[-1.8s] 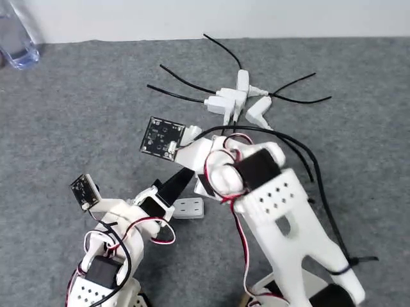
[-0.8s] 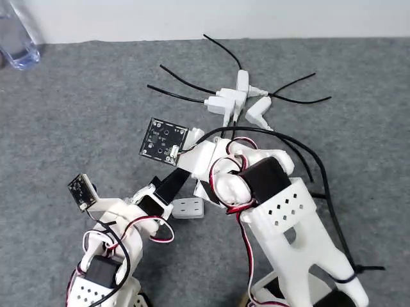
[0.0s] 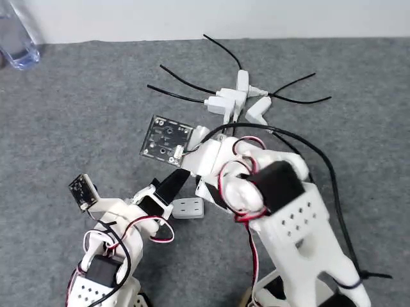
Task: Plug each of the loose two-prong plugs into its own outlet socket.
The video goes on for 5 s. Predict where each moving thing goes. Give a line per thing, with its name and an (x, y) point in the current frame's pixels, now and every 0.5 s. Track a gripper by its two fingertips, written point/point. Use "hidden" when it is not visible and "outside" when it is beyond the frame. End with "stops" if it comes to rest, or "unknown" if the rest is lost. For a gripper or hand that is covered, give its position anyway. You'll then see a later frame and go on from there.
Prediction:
left gripper: (184, 173)/(187, 169) (186, 174)/(190, 170) (151, 166)/(154, 161) (110, 168)/(112, 162) (110, 168)/(112, 162) (110, 168)/(112, 162) (110, 168)/(112, 162) (110, 168)/(112, 162) (109, 168)/(112, 162) (104, 168)/(107, 162) (81, 169)/(82, 162)
right gripper: (196, 176)/(203, 167) (197, 175)/(204, 166) (207, 177)/(214, 169) (199, 186)/(204, 178) (196, 196)/(200, 188) (196, 202)/(200, 193) (196, 208)/(200, 197) (195, 210)/(199, 199) (194, 212)/(198, 200) (191, 221)/(194, 202) (187, 223)/(190, 204)

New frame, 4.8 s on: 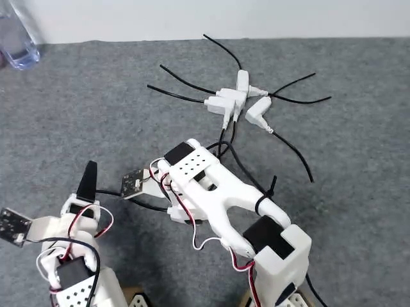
white outlet socket with black cord: (186, 212) (184, 214) (188, 210) (214, 146) (231, 106) (234, 103) (235, 102) hidden (235, 102) stops
left gripper: (91, 168)/(93, 161) (66, 170)/(67, 163) (67, 170)/(67, 163) (67, 170)/(67, 163) (68, 170)/(69, 163) (70, 169)/(72, 162) (70, 169)/(72, 162) (70, 169)/(72, 162) (70, 171)/(75, 161) (76, 180)/(110, 164) (77, 182)/(135, 171)
right gripper: (189, 222)/(192, 203) (184, 226)/(188, 205) (190, 220)/(193, 200) (213, 156)/(225, 143) (229, 116)/(245, 107) (231, 113)/(250, 103) (232, 111)/(256, 100) (228, 115)/(256, 102) (227, 135)/(258, 117) (255, 171)/(292, 152) (280, 195)/(332, 182)

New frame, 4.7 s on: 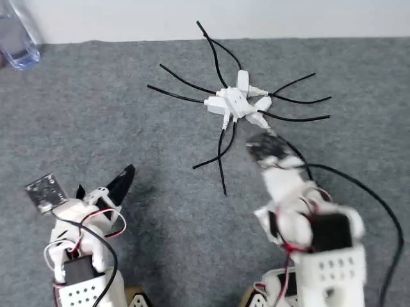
left gripper: (80, 185)/(132, 166) (75, 180)/(136, 174) (83, 189)/(156, 201) (98, 200)/(167, 217) (94, 206)/(156, 216) (94, 209)/(145, 213) (99, 211)/(111, 212) (104, 210)/(113, 209) stops
right gripper: (273, 189)/(314, 171) (284, 199)/(345, 189) (279, 202)/(333, 193) (274, 203)/(322, 205) (253, 205)/(297, 202) (253, 206)/(280, 207) (252, 212)/(264, 214) stops

